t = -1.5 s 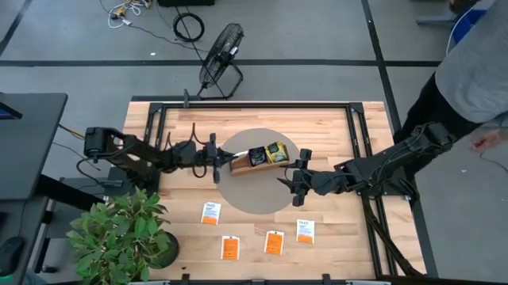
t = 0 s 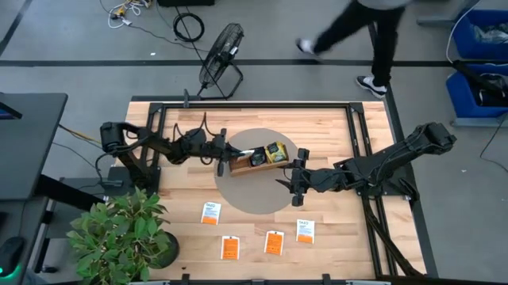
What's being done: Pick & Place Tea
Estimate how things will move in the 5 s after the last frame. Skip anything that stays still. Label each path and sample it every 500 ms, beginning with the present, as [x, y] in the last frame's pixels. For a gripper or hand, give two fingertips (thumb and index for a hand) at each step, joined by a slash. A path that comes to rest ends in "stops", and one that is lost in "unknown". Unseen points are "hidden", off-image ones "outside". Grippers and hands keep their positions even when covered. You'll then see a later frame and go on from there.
dark pen-shaped tool: hidden hidden hidden hidden [33, 82] [19, 160] [18, 160] stops
hand on the right: outside outside outside outside [27, 66]/[29, 78] [11, 139]/[12, 154] [21, 132]/[26, 148] [31, 125]/[39, 142] [40, 117]/[53, 136] [2, 44]/[8, 51] outside
hand on the left: outside outside outside outside [8, 46]/[12, 53] outside outside outside [39, 50]/[42, 59] outside outside
second person's hand: outside outside outside outside outside outside outside outside outside [0, 208]/[4, 200] [0, 171]/[6, 164]
robot's left gripper: [245, 154]/[245, 154] [241, 157]/[241, 157] [241, 158]/[241, 158] [239, 157]/[239, 157] [238, 157]/[238, 157] [237, 153]/[237, 155] [235, 145]/[236, 152] [236, 145]/[238, 152] [238, 144]/[239, 149] [237, 146]/[238, 152] [234, 149]/[236, 154]

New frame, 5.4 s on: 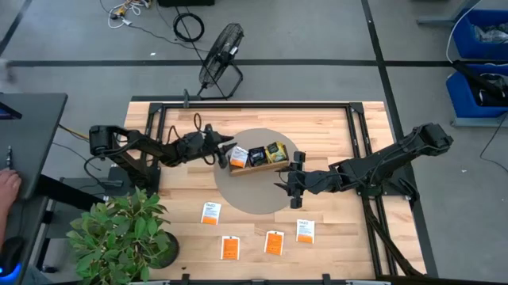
white and orange tea bag: [306, 231] [306, 231] [306, 231] [306, 231] [306, 231] [306, 231] hidden [282, 188] [276, 180] [265, 166] [259, 162]
robot's left gripper: [235, 139]/[237, 144] [242, 157]/[243, 163] [243, 164]/[243, 170] [242, 164]/[243, 170] [242, 164]/[243, 171] [242, 164]/[243, 171] [242, 164]/[243, 171] [244, 163]/[244, 168] [249, 160]/[249, 165] [256, 159]/[257, 164] [256, 158]/[257, 163]
robot's right gripper: [274, 183]/[275, 171] [294, 211]/[292, 199] [306, 230]/[306, 220] [312, 231]/[312, 220] [312, 230]/[312, 219] [313, 228]/[313, 219] [310, 221]/[310, 221] [295, 195]/[295, 195] [275, 166]/[275, 166] [268, 157]/[268, 157] [263, 157]/[263, 157]

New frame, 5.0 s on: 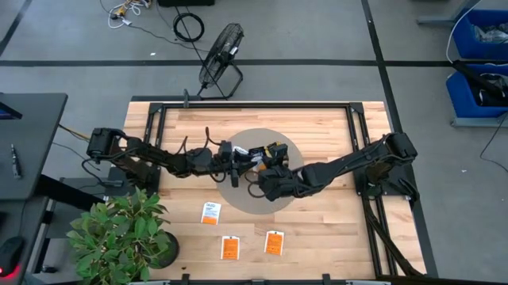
white and orange tea bag: [259, 162] [257, 162] [256, 165] [253, 169] [250, 172] [249, 173] [247, 170] [247, 162] [237, 155] stops
robot's left gripper: [256, 158]/[257, 163] [256, 161]/[256, 161] [254, 167]/[254, 167] [251, 175]/[251, 175] [250, 172]/[250, 172] [250, 173]/[250, 173] [250, 171]/[250, 171] [246, 161]/[246, 161] [236, 156]/[236, 156] stops
robot's right gripper: [263, 157]/[263, 157] [262, 158]/[262, 157] [262, 166]/[263, 158] [257, 180]/[255, 168] [256, 178]/[254, 166] [255, 177]/[253, 166] [254, 170]/[254, 169] [256, 169]/[255, 166] [269, 173]/[268, 164] [268, 184]/[267, 175] [268, 185]/[267, 176]

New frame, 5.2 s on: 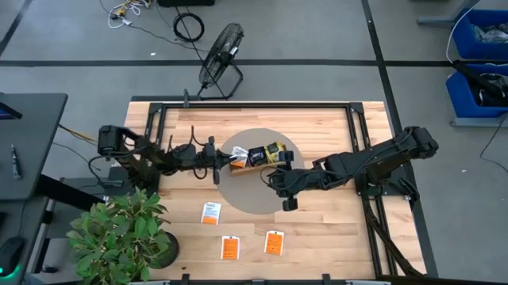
robot's left gripper: [237, 158]/[237, 158] [237, 161]/[237, 161] [240, 157]/[240, 157] [241, 157]/[241, 158] [240, 153]/[241, 160] [237, 145]/[240, 152] [233, 176]/[233, 183] [216, 200]/[214, 209] [210, 199]/[208, 209] stops
robot's right gripper: [268, 185]/[267, 176] [268, 185]/[267, 176] [267, 185]/[267, 176] [268, 186]/[267, 177] [268, 186]/[268, 177] [269, 186]/[269, 177] [274, 198]/[273, 189] stops

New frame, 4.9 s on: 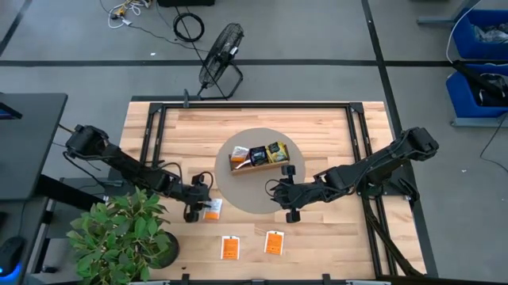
white and orange tea bag: [213, 209] [211, 207] [219, 191] [230, 176] [238, 168] [242, 165] [244, 167] [243, 163] stops
robot's left gripper: [209, 201]/[209, 206] [210, 203]/[210, 203] [217, 189]/[217, 189] [225, 174]/[225, 174] [235, 166]/[235, 166] [234, 161]/[234, 161] [240, 168]/[240, 168] [238, 159]/[238, 159] stops
robot's right gripper: [271, 199]/[270, 190] [271, 199]/[270, 190] [270, 199]/[270, 190] [270, 198]/[269, 190] [263, 186]/[264, 178] [254, 169]/[256, 161] stops

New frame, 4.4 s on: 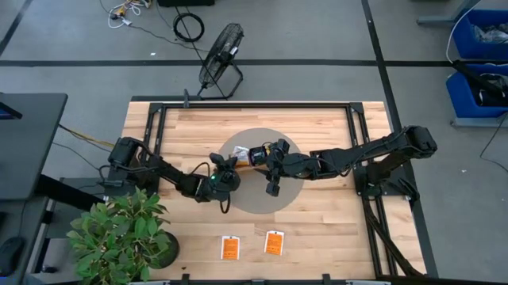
robot's left gripper: [237, 157]/[237, 157] [237, 156]/[237, 156] [237, 157]/[239, 159] [234, 151]/[237, 157] [234, 151]/[239, 159] [232, 150]/[238, 159] [232, 150]/[238, 160] [232, 148]/[238, 158] [239, 166]/[243, 177] [241, 188]/[241, 203] [235, 189]/[235, 203]
robot's right gripper: [255, 169]/[257, 161] [255, 171]/[257, 163] [255, 171]/[257, 163] [255, 171]/[257, 163] [255, 171]/[257, 163] [255, 176]/[257, 168] [255, 176]/[256, 168] [255, 177]/[256, 168] [263, 199]/[262, 190] [275, 217]/[274, 209] [282, 234]/[284, 227]

